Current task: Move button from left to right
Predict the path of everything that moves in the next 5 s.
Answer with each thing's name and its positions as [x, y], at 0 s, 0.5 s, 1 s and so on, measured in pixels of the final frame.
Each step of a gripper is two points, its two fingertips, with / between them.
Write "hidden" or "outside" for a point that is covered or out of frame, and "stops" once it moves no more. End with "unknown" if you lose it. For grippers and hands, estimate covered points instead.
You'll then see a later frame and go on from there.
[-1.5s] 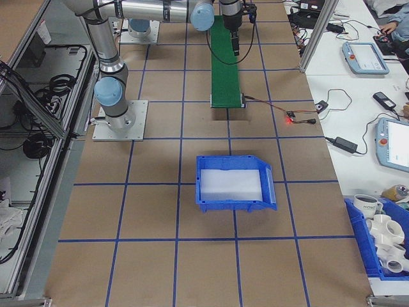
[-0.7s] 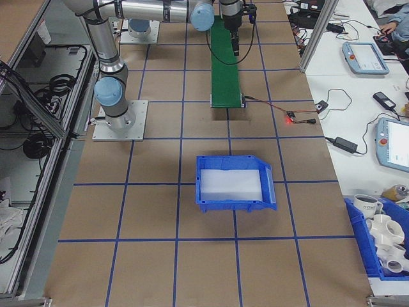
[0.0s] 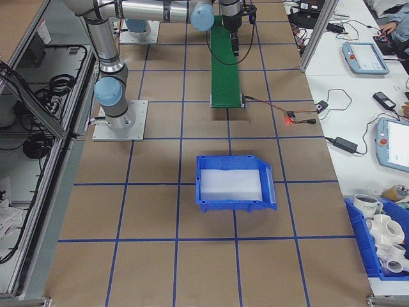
green push button: [224, 22] [225, 27] hidden hidden hidden hidden hidden hidden [228, 76] [230, 76] [234, 85]
black robot gripper: [236, 56]/[236, 53] [237, 55]/[236, 52] [239, 56]/[238, 53] [242, 59]/[241, 56] [245, 62]/[245, 59] [241, 65]/[241, 62] [236, 69]/[236, 65] [231, 72]/[231, 68] [229, 77]/[229, 73] [230, 78]/[230, 75] [233, 86]/[233, 83]

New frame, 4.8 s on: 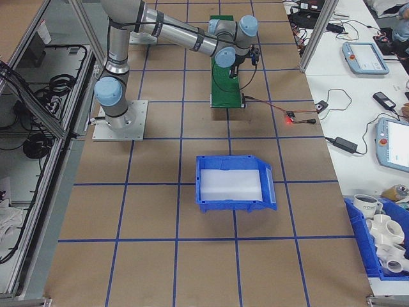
green push button: [232, 75] [236, 99] [240, 123] [239, 146] [237, 170] [235, 187] [233, 188] [231, 190] [230, 189] [230, 186] [229, 184]
black robot gripper: [232, 77]/[232, 74] [236, 101]/[236, 98] [239, 125]/[240, 121] [238, 148]/[238, 144] [237, 172]/[237, 168] [235, 189]/[235, 185] [234, 191]/[234, 186] [232, 194]/[232, 188] [232, 186]/[232, 180] [235, 159]/[235, 154] [237, 118]/[237, 113]

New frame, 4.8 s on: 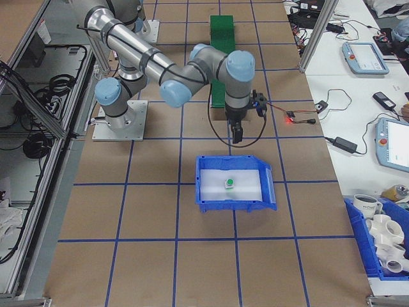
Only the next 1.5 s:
black robot gripper: [237, 143]/[237, 138] [238, 77]/[237, 73] [234, 54]/[234, 50] [231, 47]/[231, 44]

